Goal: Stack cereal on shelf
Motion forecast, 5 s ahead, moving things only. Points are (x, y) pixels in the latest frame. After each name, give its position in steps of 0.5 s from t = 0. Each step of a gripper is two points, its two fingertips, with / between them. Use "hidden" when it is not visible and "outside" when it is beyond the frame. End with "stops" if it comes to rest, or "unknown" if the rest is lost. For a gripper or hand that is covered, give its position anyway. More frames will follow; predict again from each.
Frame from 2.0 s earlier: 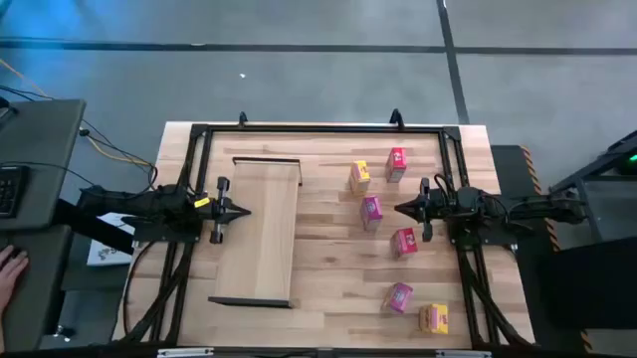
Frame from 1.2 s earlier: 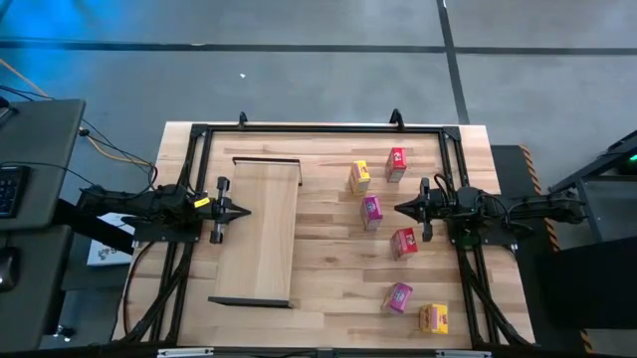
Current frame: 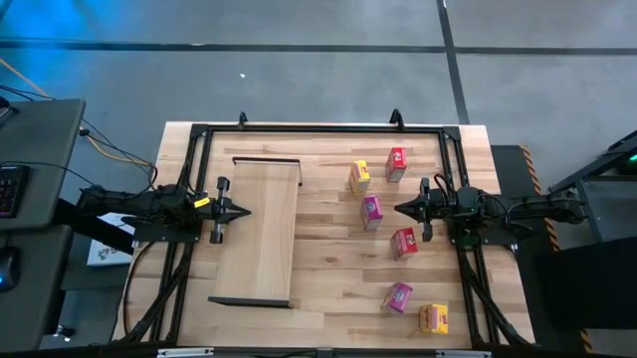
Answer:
robot's right gripper: (394, 208)/(394, 208) (394, 208)/(394, 208) (394, 208)/(394, 208) (394, 208)/(394, 208) (394, 208)/(394, 208) (397, 197)/(397, 197) (400, 171)/(403, 163) (382, 151)/(398, 142) (396, 152)/(414, 150) (391, 152)/(409, 151) (387, 159)/(404, 157)

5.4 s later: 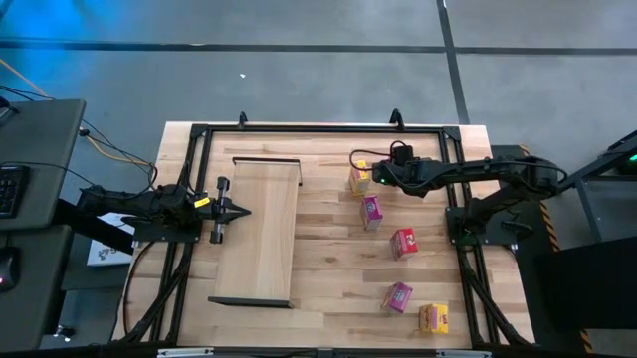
red cereal box: hidden hidden (337, 151) (312, 167) (287, 176) (286, 169) (281, 175) stops
robot's right gripper: (388, 159)/(403, 158) (392, 155)/(399, 154) (362, 133)/(369, 129) (300, 194)/(301, 184) (289, 171)/(294, 163) (286, 173)/(291, 168) (281, 174)/(286, 168) (278, 177)/(287, 166) (273, 178)/(282, 165) (277, 174)/(286, 160) (307, 171)/(314, 158)

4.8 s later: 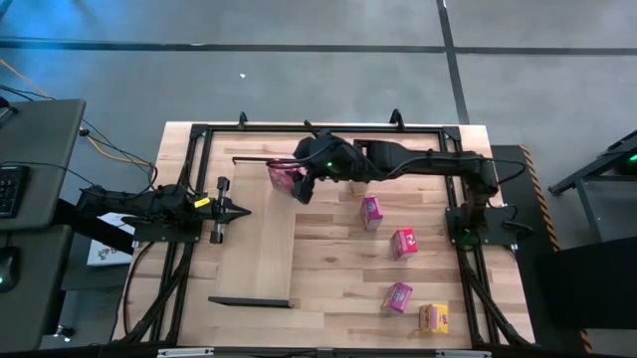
robot's right gripper: (288, 173)/(296, 158) (321, 177)/(321, 177) (308, 178)/(308, 178) (301, 179)/(301, 179) (297, 185)/(297, 185) (292, 192)/(292, 192) (291, 194)/(291, 194) (297, 198)/(297, 198) (354, 200)/(354, 200) (372, 208)/(373, 206) (369, 219)/(374, 204)

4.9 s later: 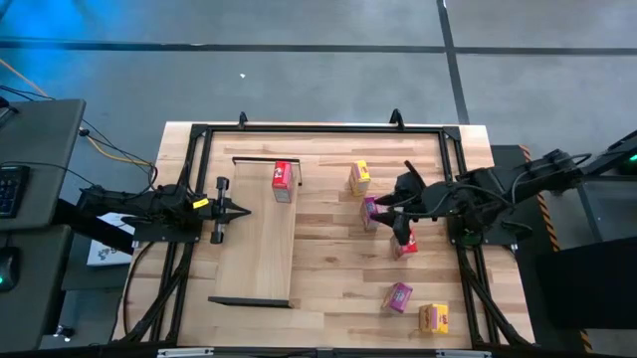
robot's left gripper: (251, 213)/(251, 213) (240, 204)/(240, 204) (243, 189)/(241, 201) (250, 194)/(249, 207) stops
robot's right gripper: (370, 217)/(374, 204) (377, 223)/(382, 208) (389, 226)/(398, 214) (401, 228)/(414, 219) (403, 236)/(416, 226) (402, 239)/(420, 231) (395, 240)/(413, 235) (400, 237)/(418, 232) stops

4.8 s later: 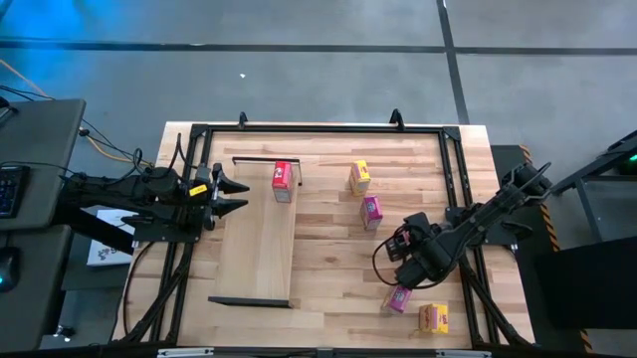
red cereal box: (403, 244) (403, 244) (403, 244) (403, 244) (397, 245) (365, 250) (333, 255) (327, 253) (321, 252) (316, 251) (316, 250)
robot's left gripper: (251, 190)/(249, 202) (251, 190)/(250, 202) (252, 191)/(251, 203) (252, 191)/(251, 203) (252, 190)/(251, 203) (252, 190)/(251, 203) (266, 211)/(261, 225) (289, 221)/(284, 235) (310, 228)/(306, 242) (310, 241)/(304, 255) (314, 236)/(306, 256)
robot's right gripper: (400, 235)/(418, 230) (399, 235)/(417, 228) (400, 237)/(417, 231) (402, 240)/(418, 234) (406, 241)/(417, 237) (381, 244)/(388, 237) (334, 257)/(338, 247) (317, 258)/(320, 248) stops

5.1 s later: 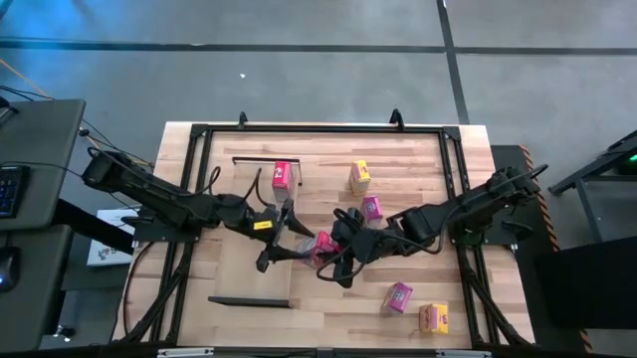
red cereal box: (316, 250) (314, 246) (311, 244) (306, 236) (275, 213) (251, 173) (258, 175) (259, 177) (257, 183) stops
robot's left gripper: (315, 234)/(308, 254) (317, 230)/(312, 250) (317, 234)/(312, 250) (312, 232)/(309, 241) (269, 211)/(267, 220) (249, 169)/(253, 175) (256, 175)/(262, 181) (256, 175)/(263, 181) (258, 179)/(267, 190) (251, 181)/(260, 194) (241, 182)/(248, 196)
robot's right gripper: (318, 254)/(320, 243) (314, 252)/(317, 242) (312, 250)/(315, 239) (320, 248)/(323, 231) (352, 242)/(358, 224) (370, 228)/(380, 212) stops

